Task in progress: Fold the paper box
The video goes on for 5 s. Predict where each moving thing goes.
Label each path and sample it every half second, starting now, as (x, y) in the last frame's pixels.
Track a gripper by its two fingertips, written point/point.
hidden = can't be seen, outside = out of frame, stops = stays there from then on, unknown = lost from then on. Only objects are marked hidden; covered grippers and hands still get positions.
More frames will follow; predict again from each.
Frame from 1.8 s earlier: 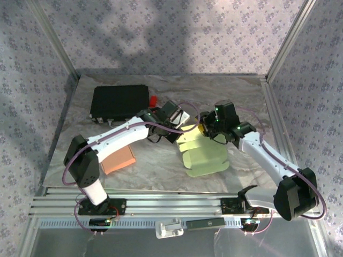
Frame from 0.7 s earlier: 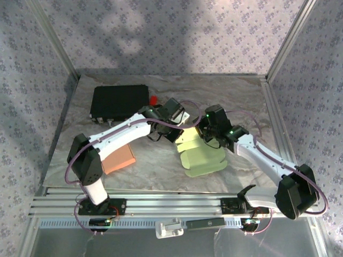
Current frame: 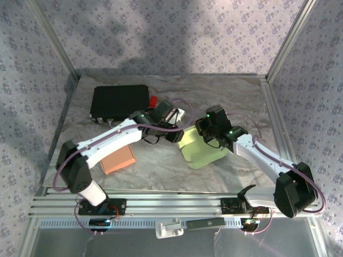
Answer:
robot's left gripper: (173, 132)/(180, 135) (180, 129)/(185, 130) (180, 132)/(186, 132) (181, 133)/(188, 132) (183, 133)/(190, 133) (178, 130)/(185, 129) (185, 133)/(192, 132) (177, 132)/(184, 131) (163, 137)/(167, 136) (162, 139)/(166, 139) (166, 144)/(170, 144)

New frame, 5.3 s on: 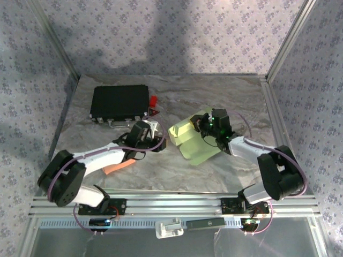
robot's left gripper: (161, 142)/(166, 142) (153, 139)/(159, 140) (157, 141)/(162, 142) (162, 137)/(167, 138) (166, 135)/(170, 137) (169, 136)/(173, 138) (166, 134)/(171, 136) (160, 134)/(166, 137) (166, 133)/(171, 137) (170, 133)/(175, 136) (170, 131)/(175, 133)

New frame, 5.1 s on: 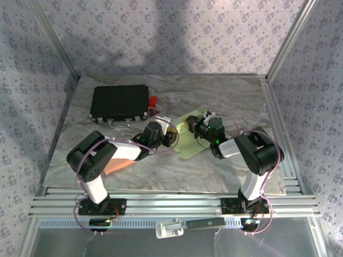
light green paper box: (191, 132) (189, 131) (185, 129) (184, 129) (184, 130) (184, 136) (185, 147) (185, 149) (184, 150) (182, 150) (181, 151)
robot's left gripper: (170, 131)/(175, 133) (168, 131)/(173, 132) (164, 129)/(169, 130) (164, 128)/(168, 128) (165, 126)/(167, 126) (166, 130)/(168, 130) (167, 141)/(170, 141) (165, 139)/(170, 140) (165, 138)/(170, 139) (164, 138)/(166, 138) (164, 139)/(165, 139)
robot's right gripper: (184, 118)/(184, 119) (183, 119)/(183, 119) (179, 117)/(179, 117) (178, 116)/(178, 116) (179, 116)/(179, 116) (179, 121)/(179, 121) (183, 130)/(183, 130) (182, 130)/(182, 130) (180, 132)/(180, 132) (178, 132)/(178, 132) (177, 134)/(177, 134)

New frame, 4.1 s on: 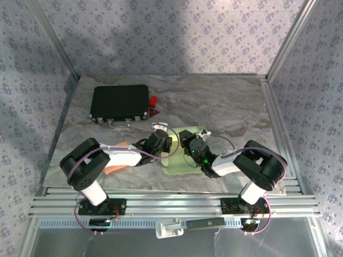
light green paper box: (183, 150) (182, 151) (180, 151) (179, 152) (178, 148) (175, 143) (173, 141) (173, 141) (175, 139) stops
robot's left gripper: (165, 138)/(169, 138) (163, 138)/(167, 139) (163, 139)/(164, 139) (161, 140)/(165, 140) (162, 140)/(162, 140) (156, 129)/(157, 129) (150, 134)/(151, 134) (152, 132)/(153, 131) (154, 130)/(154, 130) stops
robot's right gripper: (180, 132)/(180, 132) (178, 133)/(178, 133) (177, 134)/(177, 134) (177, 134)/(177, 135) (178, 133)/(180, 138) (205, 114)/(210, 122) (191, 120)/(199, 125) (188, 131)/(196, 136) (191, 127)/(198, 132) (191, 127)/(197, 132) (189, 125)/(194, 129)

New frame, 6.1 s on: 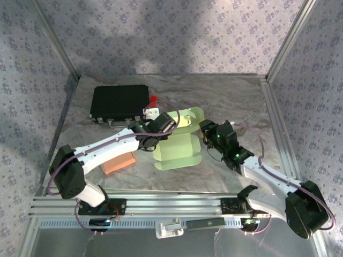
light green paper box: (177, 139) (178, 139) (178, 139) (176, 139) (174, 135) (173, 131) (173, 127) stops
robot's left gripper: (156, 130)/(157, 130) (156, 131)/(157, 131) (157, 130)/(158, 130) (156, 130)/(157, 130) (153, 124)/(154, 124) (158, 118)/(159, 118) (162, 114)/(163, 114) stops
robot's right gripper: (200, 123)/(201, 129) (198, 123)/(198, 127) (191, 123)/(192, 127) (190, 124)/(191, 127) (202, 112)/(205, 118) (209, 111)/(212, 113) (204, 115)/(207, 116) (201, 112)/(204, 112) (196, 112)/(199, 112) (189, 115)/(193, 113) (188, 114)/(194, 112)

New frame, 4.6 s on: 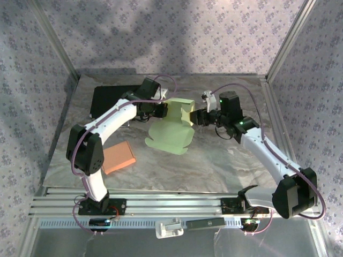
robot's right gripper: (189, 115)/(193, 113) (188, 114)/(194, 112) (194, 111)/(194, 111) (194, 111)/(196, 111) (194, 110)/(197, 110) (196, 109)/(196, 109) (197, 109)/(197, 109) (195, 112)/(199, 112) (194, 112)/(198, 112) (194, 113)/(194, 113) (187, 114)/(197, 114)

